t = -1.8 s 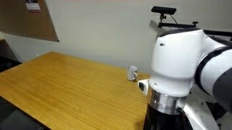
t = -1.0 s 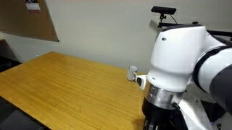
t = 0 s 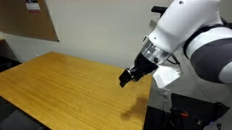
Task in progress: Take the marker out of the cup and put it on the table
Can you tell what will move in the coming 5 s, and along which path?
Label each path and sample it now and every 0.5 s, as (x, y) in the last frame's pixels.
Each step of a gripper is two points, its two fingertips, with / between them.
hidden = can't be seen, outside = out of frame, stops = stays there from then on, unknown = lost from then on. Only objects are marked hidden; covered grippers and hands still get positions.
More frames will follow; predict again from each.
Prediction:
gripper: (135, 80)/(121, 86) (140, 65)/(128, 67) (144, 59)/(132, 60) (144, 60)/(133, 62) (145, 60)/(135, 63) (145, 58)/(137, 61) (144, 60)/(137, 64) (144, 60)/(137, 63) (144, 58)/(137, 62) (143, 59)/(137, 62) (141, 61)/(136, 64)

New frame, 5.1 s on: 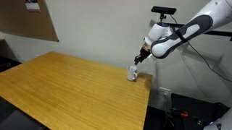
gripper: (140, 62)/(136, 64) (139, 64)/(135, 66) (137, 64)/(134, 66) (135, 65)/(132, 67) (133, 66)/(131, 68) (134, 68)/(131, 69) (134, 69)/(131, 71) (133, 70)/(130, 72) (132, 69)/(129, 71) (131, 70)/(130, 70) (131, 69)/(130, 69)

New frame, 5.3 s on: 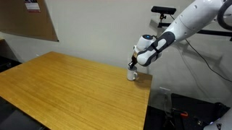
white marker with black cap: (132, 72) (133, 69) (134, 64) (132, 65) (129, 66) (127, 73) (130, 81) (134, 85) (135, 88) (133, 91) (130, 93)
gripper: (132, 67)/(131, 68) (133, 64)/(132, 65) (134, 59)/(133, 60) (132, 57)/(131, 57) (129, 59)/(128, 59) (127, 66)/(126, 67) (128, 74)/(128, 75) (130, 79)/(130, 80) (131, 82)/(131, 83) (132, 82)/(131, 85) (134, 79)/(131, 86)

